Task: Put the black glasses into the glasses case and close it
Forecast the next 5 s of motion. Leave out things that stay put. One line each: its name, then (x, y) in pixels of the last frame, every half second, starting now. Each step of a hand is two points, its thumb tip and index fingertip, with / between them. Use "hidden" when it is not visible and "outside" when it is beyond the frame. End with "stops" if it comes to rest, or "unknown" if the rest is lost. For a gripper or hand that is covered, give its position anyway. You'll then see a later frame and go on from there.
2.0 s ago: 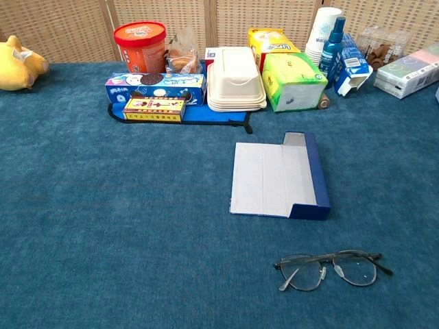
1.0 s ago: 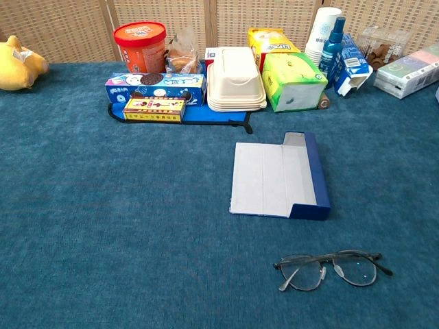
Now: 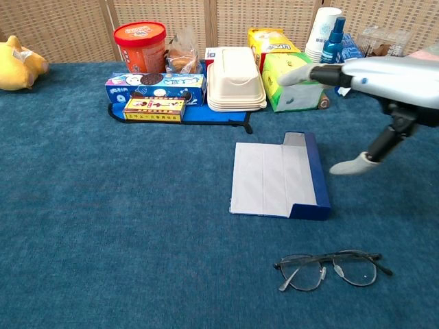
blue folding glasses case: (281, 178) (281, 178) (281, 178) (283, 178) (297, 178) (333, 179) (345, 179) (345, 178) (345, 178) (350, 169) (350, 169)
silver five-fingered robot hand: (331, 171)/(279, 82) (292, 179)/(244, 98) (274, 190)/(226, 117) (284, 192)/(233, 124) (320, 183)/(264, 120) (358, 165)/(303, 105) (357, 150)/(302, 92) (346, 151)/(290, 93) (369, 158)/(311, 101) (371, 143)/(316, 88) (378, 155)/(322, 97)

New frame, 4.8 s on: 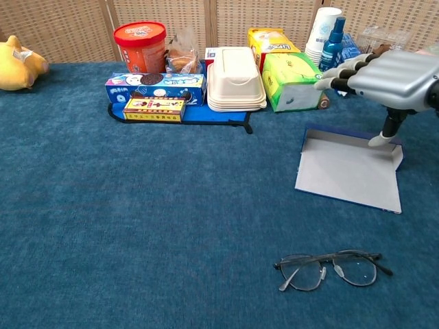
black glasses: (331, 269) (331, 269) (331, 269) (331, 269) (331, 269) (331, 269) (331, 269) (331, 270) (332, 272) (333, 276) (334, 280)
silver five-fingered robot hand: (370, 144)/(316, 87) (391, 170)/(332, 113) (401, 208)/(335, 150) (395, 252)/(324, 197) (381, 272)/(318, 225) (368, 277)/(317, 238) (361, 278)/(315, 244) (349, 276)/(316, 253) (344, 274)/(322, 263) (340, 276)/(327, 271) (336, 273)/(330, 275)

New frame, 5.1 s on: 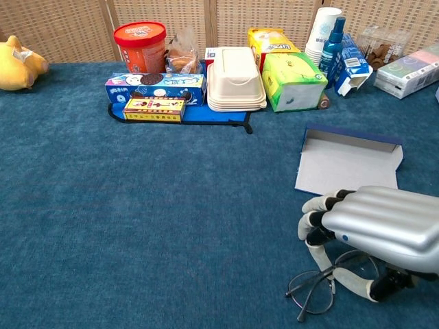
black glasses: (334, 280) (333, 278) (335, 230) (328, 170) (324, 152) (337, 152) (339, 168) (338, 172) (338, 172) (338, 172) (338, 168)
silver five-fingered robot hand: (335, 273)/(331, 276) (330, 265)/(329, 273) (334, 219)/(332, 227) (329, 159)/(326, 167) (324, 141)/(321, 149) (339, 141)/(335, 147) (348, 140)/(332, 140) (341, 155)/(300, 107) (320, 169)/(277, 111) (318, 170)/(275, 114) (318, 164)/(278, 112)

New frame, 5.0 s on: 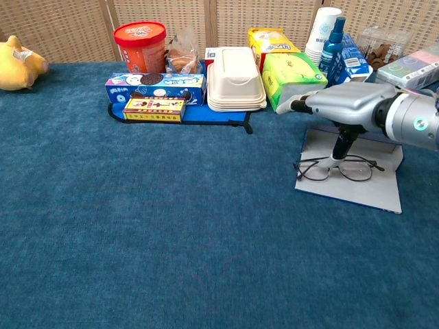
blue folding glasses case: (350, 169) (350, 169) (350, 169) (350, 169) (350, 169) (350, 169) (350, 169) (350, 169) (351, 170) (361, 196) (365, 205)
black glasses: (338, 168) (346, 160) (346, 157) (351, 152) (354, 150) (354, 150) (354, 150) (354, 150) (354, 151) (356, 174) (357, 181)
silver five-fingered robot hand: (318, 164)/(278, 112) (335, 152)/(300, 99) (340, 152)/(307, 98) (349, 147)/(316, 94) (351, 145)/(316, 93) (348, 138)/(312, 86) (335, 127)/(316, 89) (340, 137)/(324, 107) (342, 147)/(327, 124) (339, 174)/(322, 148) (355, 175)/(338, 149)

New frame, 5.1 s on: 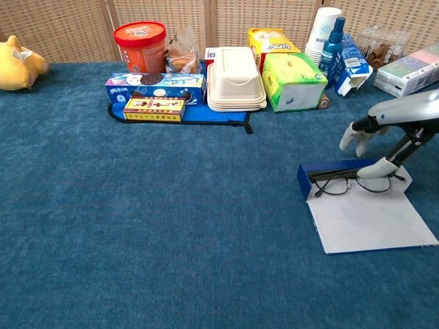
blue folding glasses case: (365, 206) (359, 225) (349, 239) (347, 257) (356, 269) (364, 278) (367, 290) (369, 298) (370, 302) stops
black glasses: (357, 182) (352, 198) (343, 211) (334, 228) (342, 236) (351, 245) (358, 257) (359, 265) (361, 271) stops
silver five-fingered robot hand: (359, 174)/(342, 147) (369, 206)/(348, 174) (345, 219)/(320, 184) (329, 236)/(300, 200) (344, 243)/(313, 205) (359, 254)/(325, 213) (370, 268)/(331, 224) (365, 278)/(325, 232) (363, 279)/(322, 231) (377, 246)/(331, 194) (425, 226)/(374, 155)

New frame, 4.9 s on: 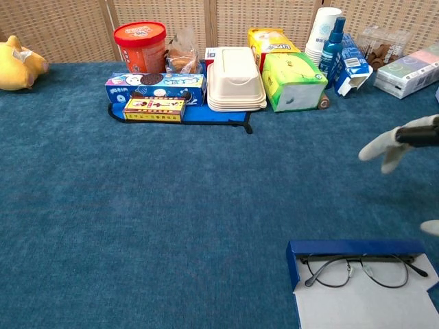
silver five-fingered robot hand: (422, 227)/(361, 157) (438, 223)/(429, 148) outside outside outside outside (438, 328)/(425, 258) (438, 328)/(414, 253) (432, 328)/(407, 244) (428, 328)/(403, 234) (426, 328)/(401, 267)

